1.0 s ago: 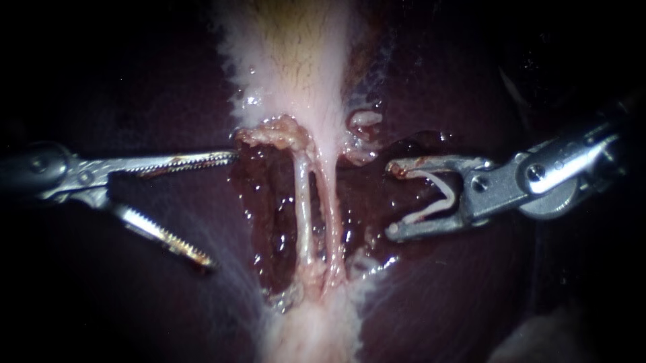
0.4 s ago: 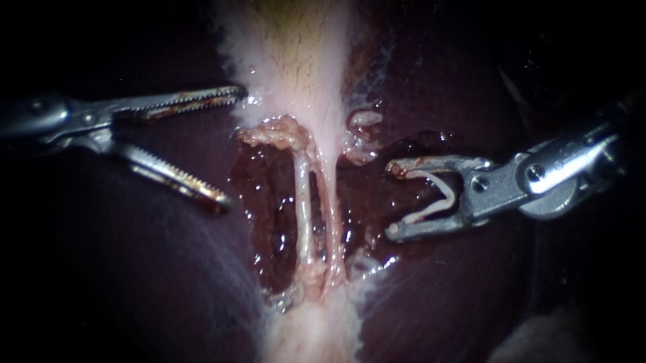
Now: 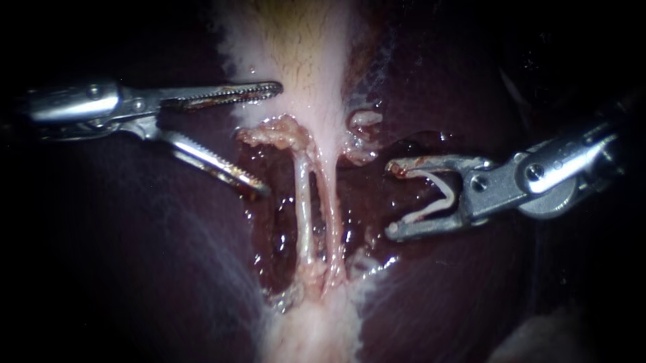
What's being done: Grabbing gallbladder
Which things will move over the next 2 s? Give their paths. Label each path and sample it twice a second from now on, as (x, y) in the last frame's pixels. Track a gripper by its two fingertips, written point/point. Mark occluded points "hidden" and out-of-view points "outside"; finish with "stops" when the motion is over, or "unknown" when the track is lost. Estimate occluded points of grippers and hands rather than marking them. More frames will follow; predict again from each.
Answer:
pale yellow gallbladder: (294, 69) (298, 68) (295, 67) (285, 65) (276, 63)
left gripper: (281, 88)/(270, 194) (293, 104)/(287, 165) (284, 128)/(293, 148) (263, 124)/(270, 137) (247, 122)/(251, 133)

